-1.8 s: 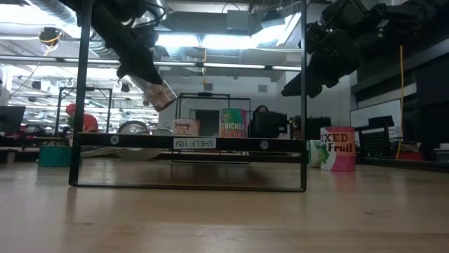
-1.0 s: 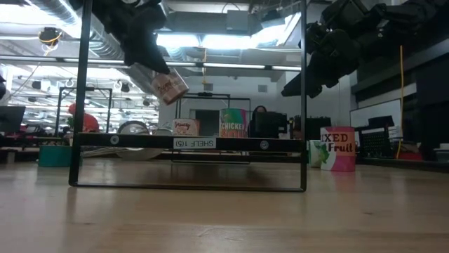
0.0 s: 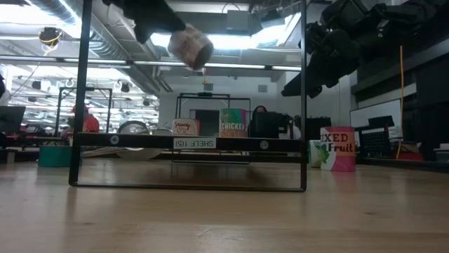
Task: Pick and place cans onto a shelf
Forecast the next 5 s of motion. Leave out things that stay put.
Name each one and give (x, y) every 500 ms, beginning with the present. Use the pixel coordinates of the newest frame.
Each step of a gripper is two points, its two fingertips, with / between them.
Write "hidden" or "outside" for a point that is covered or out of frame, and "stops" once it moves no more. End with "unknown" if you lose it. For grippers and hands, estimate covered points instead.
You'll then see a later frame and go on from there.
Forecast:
diced tomatoes can: (191, 46) (213, 17) (219, 51) (209, 103) (188, 122) (175, 125) (175, 126) (178, 126) stops
robot's left gripper: (185, 27)/(185, 27) outside (219, 30)/(219, 30) (209, 87)/(209, 87) (189, 110)/(189, 110) (179, 116)/(179, 116) (179, 118)/(179, 118) (184, 117)/(184, 117) (185, 117)/(185, 117) (188, 117)/(189, 117) (187, 117)/(189, 116)

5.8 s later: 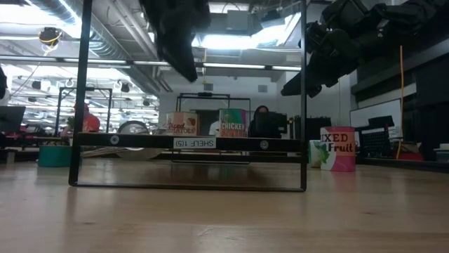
teal tuna can: (56, 156) (56, 156) (56, 156) (56, 156) (56, 156) (56, 156) (56, 156) (56, 156) (56, 156) (73, 136) (117, 84)
robot's left gripper: (194, 81)/(195, 80) (170, 30)/(170, 26) (134, 52)/(133, 48) (108, 92)/(107, 89) (81, 127)/(82, 126) (66, 140)/(68, 139) (72, 138)/(74, 137) (68, 149)/(70, 149) (66, 154)/(67, 154) (75, 145)/(75, 145) (117, 78)/(117, 78)

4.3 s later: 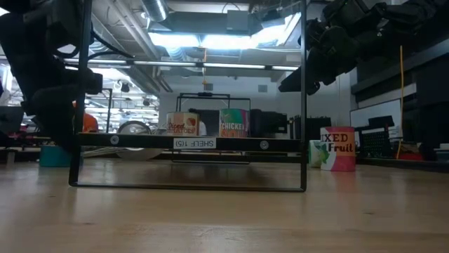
teal tuna can: (56, 156) (99, 105) (141, 54) (164, 41) (162, 94) (166, 113) (169, 128) stops
robot's left gripper: (67, 154)/(67, 154) (98, 112)/(97, 112) (141, 37)/(141, 37) (151, 21)/(150, 21) (146, 93)/(146, 93) (152, 123)/(151, 124) (158, 125)/(153, 125) (161, 125)/(153, 126) (165, 102)/(158, 103) (158, 65)/(153, 66) (132, 58)/(128, 57)
robot's right gripper: (282, 86)/(279, 90) (282, 86)/(279, 90) (282, 86)/(279, 90) (282, 86)/(279, 90) (281, 85)/(278, 89) (281, 85)/(279, 90) (281, 85)/(279, 90) (282, 86)/(279, 90) (281, 85)/(279, 90) (281, 62)/(279, 68) (324, 72)/(323, 79)

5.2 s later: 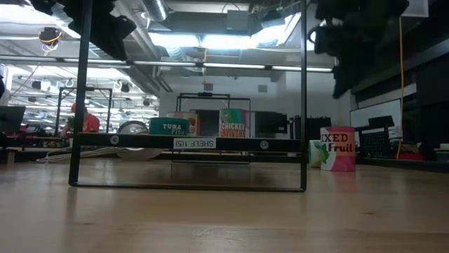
pink mixed fruit can: (337, 149) (337, 149) (336, 147) (332, 143) (328, 139) (279, 70) (241, 63) (232, 87) (233, 110) (234, 117) (232, 119)
robot's left gripper: (125, 59)/(120, 58) (126, 58)/(121, 57) (126, 58)/(121, 57) (129, 55)/(125, 54) (114, 47)/(109, 44) (117, 79)/(112, 77) stops
robot's right gripper: (336, 92)/(335, 98) (337, 120)/(337, 122) (341, 132)/(340, 133) (337, 134)/(337, 134) (327, 119)/(327, 119) (283, 45)/(283, 46) (245, 36)/(245, 36) (238, 74)/(238, 74) (238, 91)/(238, 91) (239, 96)/(238, 96) (239, 103)/(237, 104)

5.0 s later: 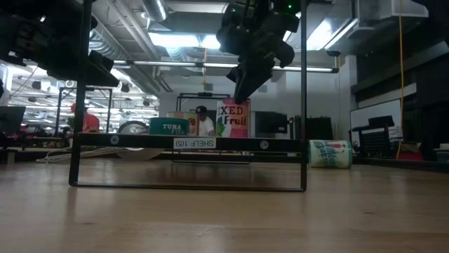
robot's right gripper: (239, 103)/(237, 104) (241, 102)/(236, 105) (250, 61)/(245, 65) (279, 55)/(275, 62) (309, 71)/(307, 78) (339, 87)/(340, 94) (354, 126)/(358, 130) (348, 141)/(352, 146) (351, 151)/(355, 155) (350, 157)/(355, 160) (339, 150)/(343, 153)

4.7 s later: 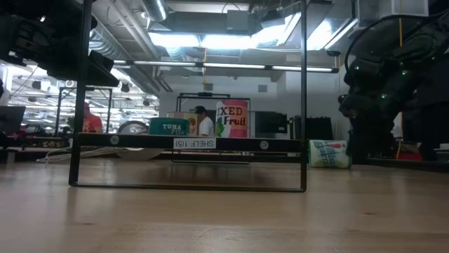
mixed vegetables can: (330, 154) (326, 154) (321, 153) (324, 134) (327, 116) (351, 95) (366, 104) (368, 135) (366, 145) (367, 148) (367, 150)
robot's right gripper: (346, 154)/(350, 158) (339, 150)/(343, 153) (336, 148)/(338, 150) (334, 147)/(335, 148) (333, 120)/(333, 121) (365, 69)/(366, 70) (369, 79)/(370, 79) (372, 110)/(373, 111) (371, 123)/(371, 123) stops

